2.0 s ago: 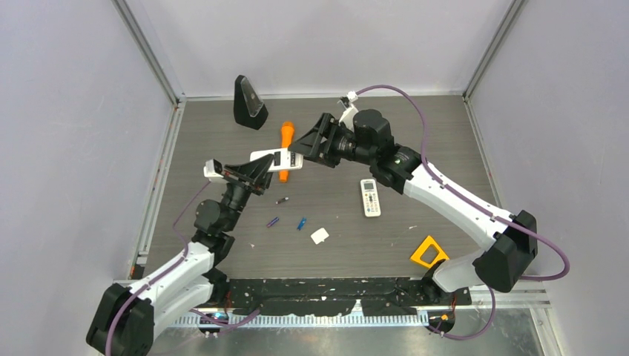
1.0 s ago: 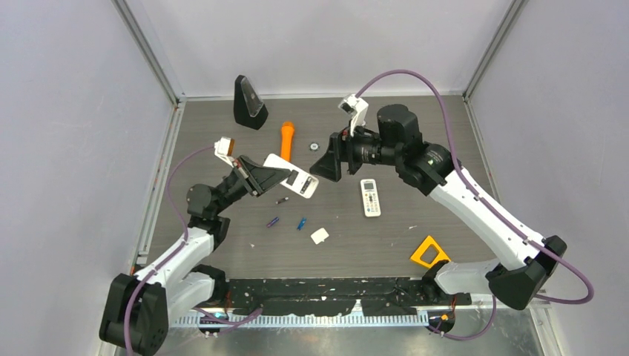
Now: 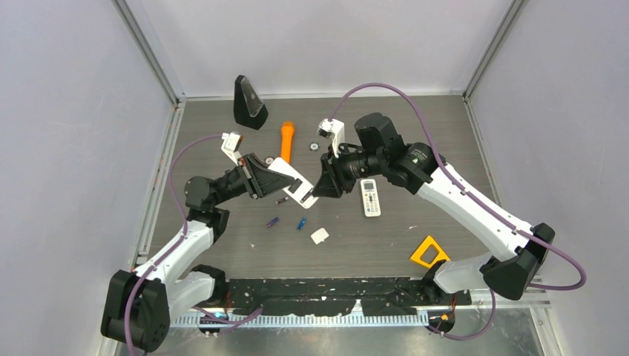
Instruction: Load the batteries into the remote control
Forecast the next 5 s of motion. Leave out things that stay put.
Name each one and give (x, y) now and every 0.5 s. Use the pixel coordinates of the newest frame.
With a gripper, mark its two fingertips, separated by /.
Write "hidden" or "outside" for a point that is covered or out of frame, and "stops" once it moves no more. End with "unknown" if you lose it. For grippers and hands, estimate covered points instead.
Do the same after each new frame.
white remote with open battery compartment: (294, 183) (292, 184) (279, 180) (251, 191) (227, 200) (221, 204) (223, 204) (235, 203) (249, 201) (255, 198) (262, 194)
purple-blue battery: (272, 222) (272, 222) (272, 222) (272, 222) hidden hidden hidden (294, 193) (297, 195) (302, 196) (305, 195)
robot's left gripper: (295, 177)/(294, 179) (294, 176)/(294, 177) (279, 173)/(281, 173) (248, 185)/(251, 183) (223, 199)/(227, 197) (218, 204)/(223, 202) (220, 204)/(224, 201) (235, 202)/(239, 200) (249, 197)/(252, 195) (252, 196)/(255, 194) (264, 190)/(266, 190)
robot's right gripper: (314, 192)/(318, 186) (313, 190)/(316, 186) (317, 183)/(333, 170) (301, 200)/(316, 188) (267, 226)/(273, 207) (271, 232)/(273, 216) (273, 217)/(273, 214) (285, 207)/(286, 205) (295, 192)/(297, 191) (298, 193)/(299, 192) (306, 206)/(306, 202)

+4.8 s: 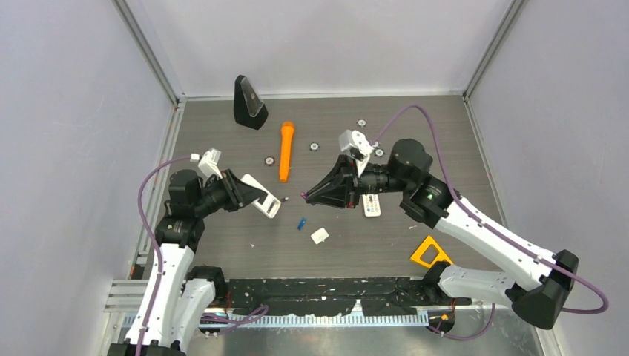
white remote with open battery compartment: (259, 196) (267, 189) (273, 180) (276, 172) (282, 170) (288, 171) (291, 173) (291, 174) (292, 175) stops
purple-blue battery: (306, 198) (304, 190) (303, 179) (304, 169) (311, 179) (314, 190) (311, 196) stops
robot's left gripper: (259, 191)/(262, 191) (272, 189)/(274, 189) (273, 173)/(274, 172) (272, 168)/(273, 166) (282, 165)/(284, 164) (287, 166)/(288, 164) (290, 168)/(291, 167) (290, 170)/(292, 169) (290, 171)/(292, 170) (290, 173)/(292, 172) (290, 177)/(292, 175)
robot's right gripper: (306, 198)/(306, 195) (307, 210)/(307, 206) (302, 168)/(304, 166) (302, 165)/(303, 165) (312, 176)/(313, 177) (314, 192)/(316, 194) (312, 193)/(314, 195) (309, 188)/(311, 190) stops

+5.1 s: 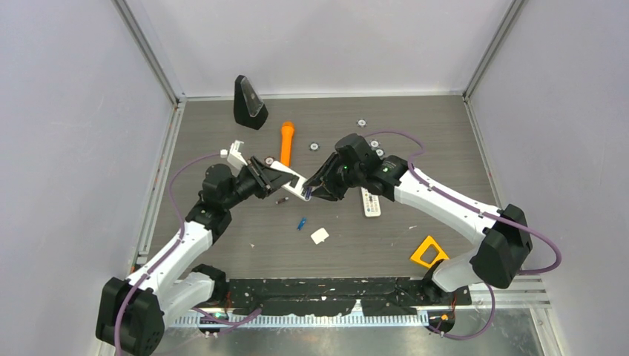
white remote with open battery compartment: (291, 181) (297, 186) (302, 191) stops
robot's left gripper: (290, 177)/(292, 175) (292, 179)/(294, 176) (302, 190)/(303, 188) stops
robot's right gripper: (305, 185)/(312, 193) (309, 171)/(326, 187) (319, 188)/(340, 183) (313, 215)/(333, 202) (314, 212)/(336, 199) (312, 211)/(333, 198) (310, 212)/(331, 199) (309, 212)/(329, 200) (312, 210)/(325, 203) stops

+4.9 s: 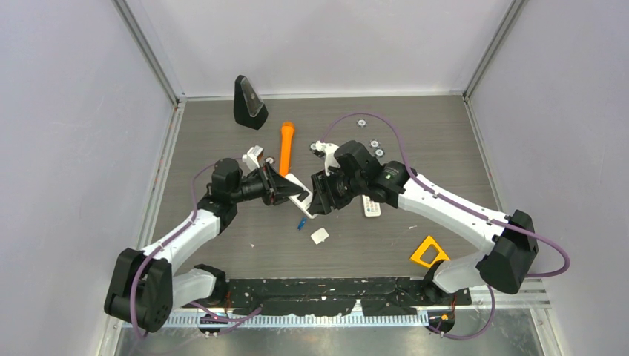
white remote with open battery compartment: (302, 196) (301, 194) (302, 192) (302, 191) (302, 190) (304, 188) (303, 183) (300, 181) (297, 180) (292, 184) (280, 183)
purple-blue battery: hidden hidden hidden hidden hidden hidden (313, 201) (312, 199) (310, 198) (308, 198) (299, 195)
robot's left gripper: (302, 191)/(303, 189) (302, 189)/(302, 186) (303, 186)/(302, 182) (301, 187)/(301, 183) (302, 183)/(302, 180) (304, 183)/(304, 180) (304, 177)/(303, 174) (303, 177)/(303, 174) (298, 174)/(298, 173) (291, 177)/(291, 178) (279, 177)/(279, 176)
robot's right gripper: (311, 211)/(323, 204) (311, 207)/(323, 199) (305, 198)/(318, 189) (304, 201)/(323, 191) (310, 205)/(326, 199) (310, 206)/(318, 204) (311, 199)/(313, 199) (308, 199)/(315, 197) (312, 197)/(318, 194) (315, 188)/(322, 182) (295, 187)/(302, 186)

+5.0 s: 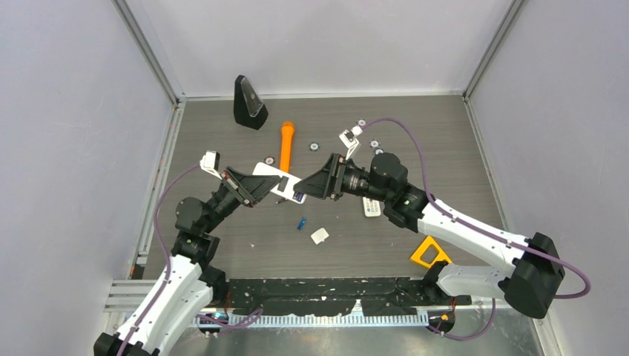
white remote with open battery compartment: (280, 183) (279, 182) (280, 182) (274, 184) (263, 192) (258, 198) (257, 199) (257, 198) (250, 197) (237, 196) (236, 194)
purple-blue battery: (299, 195) (299, 193) (300, 193) (294, 191) (282, 199) (275, 205) (274, 205) (275, 205) (267, 203) (252, 202) (252, 200)
robot's left gripper: (279, 176)/(279, 175) (279, 178)/(277, 175) (282, 182)/(282, 181) (275, 180)/(276, 179) (264, 196)/(267, 194) (258, 200)/(261, 198) (258, 201)/(261, 198) (259, 199)/(262, 197) (254, 202)/(258, 200) (236, 195)/(240, 194) (238, 197)/(242, 195)
robot's right gripper: (294, 187)/(301, 186) (283, 185)/(285, 186) (289, 186)/(294, 190) (305, 179)/(314, 182) (304, 226)/(325, 213) (309, 238)/(326, 220) (316, 237)/(329, 227) (326, 230)/(341, 230) (326, 223)/(336, 234) (322, 223)/(334, 241) (333, 208)/(357, 221)

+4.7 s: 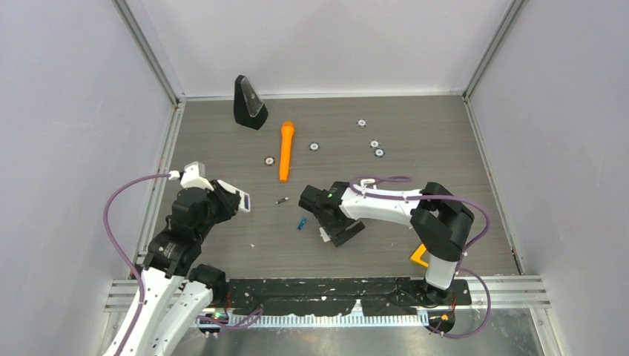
white remote with open battery compartment: (232, 196) (240, 192) (247, 190) (251, 190) (252, 190) (252, 190) (254, 193) (272, 197) (281, 202) stops
purple-blue battery: (247, 202) (256, 198) (265, 196) (268, 196) (268, 196) (268, 196) (271, 199) (288, 204) hidden hidden hidden
robot's left gripper: (234, 197)/(239, 196) (242, 195)/(247, 194) (249, 192)/(252, 190) (252, 190)/(255, 188) (252, 191)/(255, 188) (252, 191)/(255, 188) (254, 193)/(257, 190) (273, 198)/(276, 197) (282, 199)/(285, 200) (284, 206)/(287, 207) (282, 206)/(285, 206)
robot's right gripper: (322, 219)/(337, 240) (336, 211)/(360, 207) (333, 239)/(341, 215) (330, 243)/(329, 217) (328, 240)/(325, 218) (329, 242)/(326, 221) (329, 238)/(328, 223) (309, 232)/(313, 216) (300, 221)/(308, 205) stops

